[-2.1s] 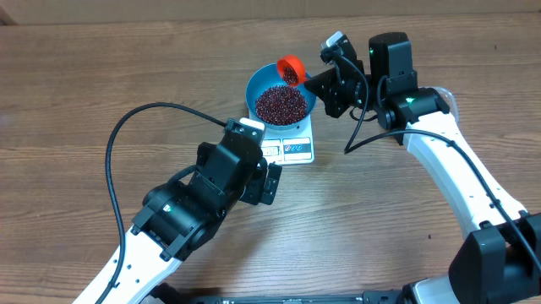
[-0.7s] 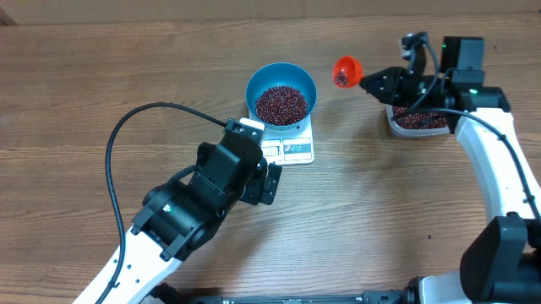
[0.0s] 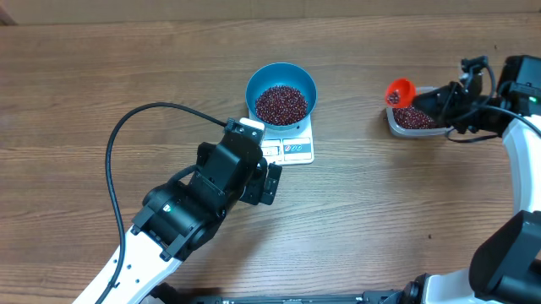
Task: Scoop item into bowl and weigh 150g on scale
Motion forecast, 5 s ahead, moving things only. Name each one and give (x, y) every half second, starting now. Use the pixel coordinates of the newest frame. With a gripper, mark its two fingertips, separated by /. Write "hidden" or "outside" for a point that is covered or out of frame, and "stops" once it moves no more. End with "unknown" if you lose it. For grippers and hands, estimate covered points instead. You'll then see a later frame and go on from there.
orange measuring scoop: (404, 95) (427, 98) hidden hidden hidden (312, 63) (301, 75) (290, 89) (287, 94) (287, 94) (292, 91)
robot's right gripper: (415, 102)/(415, 102) (436, 105)/(436, 105) (441, 107)/(441, 107) (439, 105)/(439, 105) (404, 88)/(404, 88) (329, 73)/(329, 73) (306, 88)/(306, 88) (297, 101)/(297, 101) (295, 102)/(295, 102) (294, 102)/(294, 102) (300, 100)/(300, 100)

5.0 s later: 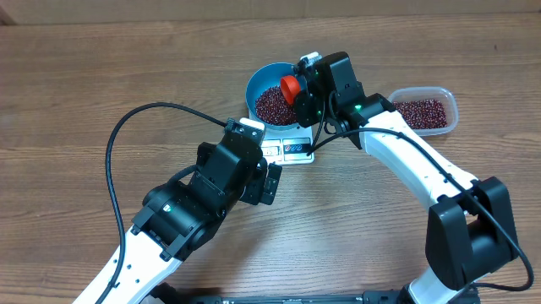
orange measuring scoop: (292, 91) (285, 96) (278, 101) (278, 96) (281, 91) (293, 88) (314, 84) (378, 92) (422, 100) (450, 105) (442, 96)
robot's right gripper: (300, 100)/(300, 100) (300, 106)/(300, 106) (287, 107)/(287, 107) (288, 102)/(288, 102) (292, 99)/(292, 99) (307, 94)/(307, 94) (321, 94)/(321, 94) (386, 101)/(386, 101) (436, 112)/(436, 112) (451, 115)/(451, 115) (440, 109)/(440, 109)

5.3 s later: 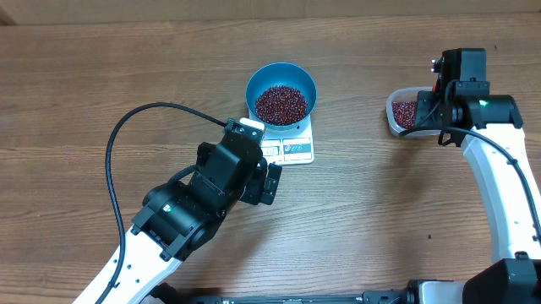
orange measuring scoop: (436, 91) hidden hidden hidden hidden hidden hidden (416, 123) stops
robot's right gripper: (434, 110)/(434, 110) (420, 114)/(420, 114) (406, 121)/(417, 124) (398, 121)/(427, 130) (402, 117)/(433, 127) (401, 109)/(434, 120) (405, 113)/(452, 127) (408, 117)/(456, 130) (404, 113)/(450, 126) stops

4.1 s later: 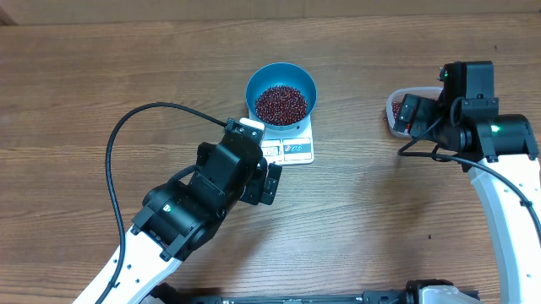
robot's left gripper: (226, 152)/(273, 167) (226, 152)/(273, 167) (226, 153)/(272, 168) (234, 160)/(280, 163) (243, 166)/(285, 163) (243, 166)/(285, 163) (242, 164)/(284, 163) (241, 163)/(283, 162) (241, 163)/(283, 161) (244, 149)/(287, 148) (241, 141)/(284, 142)

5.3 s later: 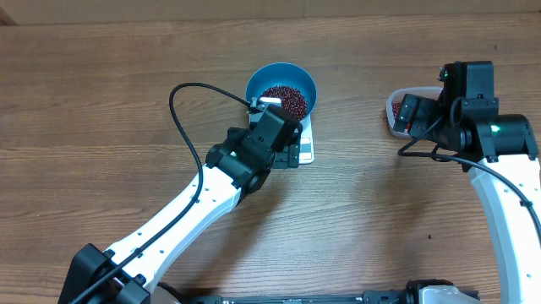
robot's left gripper: (247, 137)/(289, 141) (248, 138)/(290, 142) (250, 142)/(292, 148) (249, 159)/(290, 162) stops

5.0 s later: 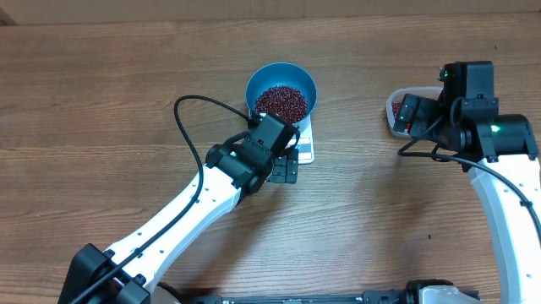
robot's left gripper: (246, 159)/(288, 162) (232, 161)/(276, 164) (199, 162)/(242, 168) (182, 171)/(224, 182) (168, 176)/(210, 181) (160, 176)/(204, 181) (154, 176)/(199, 180) stops

